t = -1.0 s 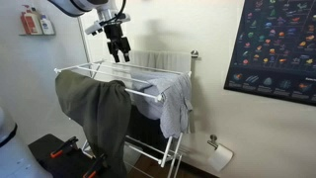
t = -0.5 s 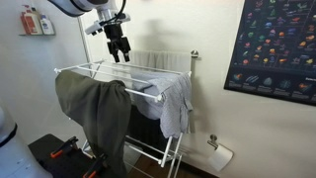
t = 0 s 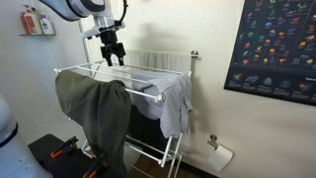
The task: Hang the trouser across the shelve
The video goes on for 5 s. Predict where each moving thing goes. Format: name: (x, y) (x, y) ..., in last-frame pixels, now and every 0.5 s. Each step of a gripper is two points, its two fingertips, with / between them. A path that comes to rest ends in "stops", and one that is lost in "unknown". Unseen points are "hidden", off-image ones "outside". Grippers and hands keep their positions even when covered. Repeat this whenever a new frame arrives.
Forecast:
olive green trousers: (101, 113) (101, 113) (100, 113) (100, 114) (100, 113) (101, 110) (101, 104) (100, 97) (89, 78) (90, 62) (104, 60)
gripper: (122, 65)/(112, 66) (112, 76)/(100, 76) (108, 85)/(96, 83) (105, 89)/(96, 88) (102, 89)/(101, 89) (104, 79)/(104, 79) (103, 65)/(103, 65) (101, 47)/(100, 47) (99, 27)/(99, 27) (109, 10)/(109, 10) outside

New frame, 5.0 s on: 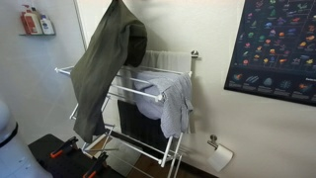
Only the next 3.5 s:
olive green trousers: (104, 60) (103, 66) (102, 71) (98, 79) (101, 92) stops
gripper: outside (120, 14)/(119, 14) (121, 22)/(121, 22) (124, 36)/(123, 36) (120, 57)/(120, 57) (118, 62)/(117, 61) (117, 57)/(110, 55) (113, 42)/(103, 41)

